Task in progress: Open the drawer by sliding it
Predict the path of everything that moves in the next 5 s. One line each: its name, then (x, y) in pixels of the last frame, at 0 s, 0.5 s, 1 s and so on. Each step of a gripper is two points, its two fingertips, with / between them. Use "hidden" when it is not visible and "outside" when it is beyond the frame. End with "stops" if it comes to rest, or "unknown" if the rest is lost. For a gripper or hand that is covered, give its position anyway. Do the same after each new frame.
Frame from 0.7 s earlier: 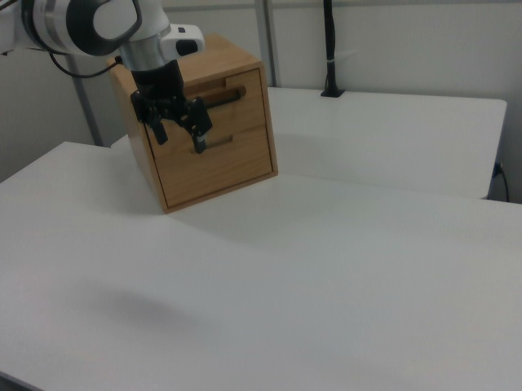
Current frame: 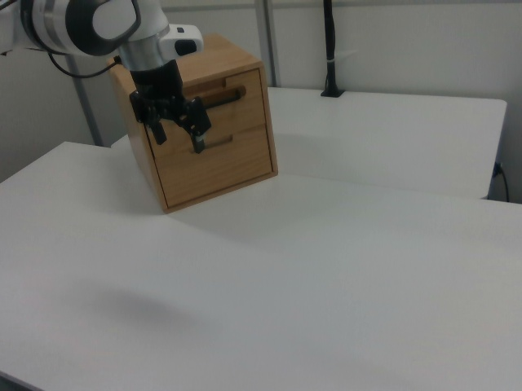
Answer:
gripper: (200, 150)/(165, 142) (200, 150)/(165, 142) (209, 153)/(171, 150) (235, 137)/(203, 116) (243, 125)/(223, 93) (223, 126)/(208, 102) (225, 124)/(218, 105) (223, 128)/(217, 109) (227, 116)/(220, 96) (214, 112)/(207, 95) (212, 110)/(210, 105)

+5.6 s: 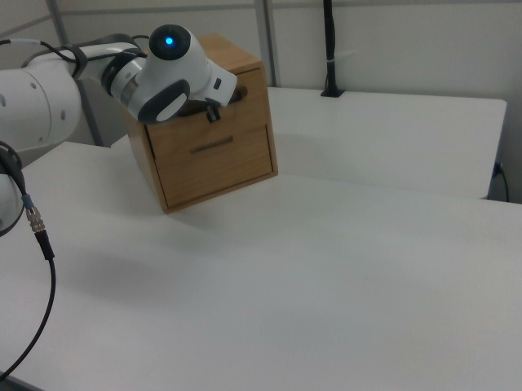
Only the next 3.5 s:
wooden drawer with black handle: (200, 108) (205, 114) (213, 122) (221, 131) (228, 138) (230, 141) stops
gripper: (214, 110)/(212, 105) (220, 116)/(217, 111) (231, 126)/(228, 121) (242, 135)/(238, 130) (256, 148)/(252, 143) (260, 139)/(247, 127) (259, 133)/(228, 108) (188, 142)/(163, 126)

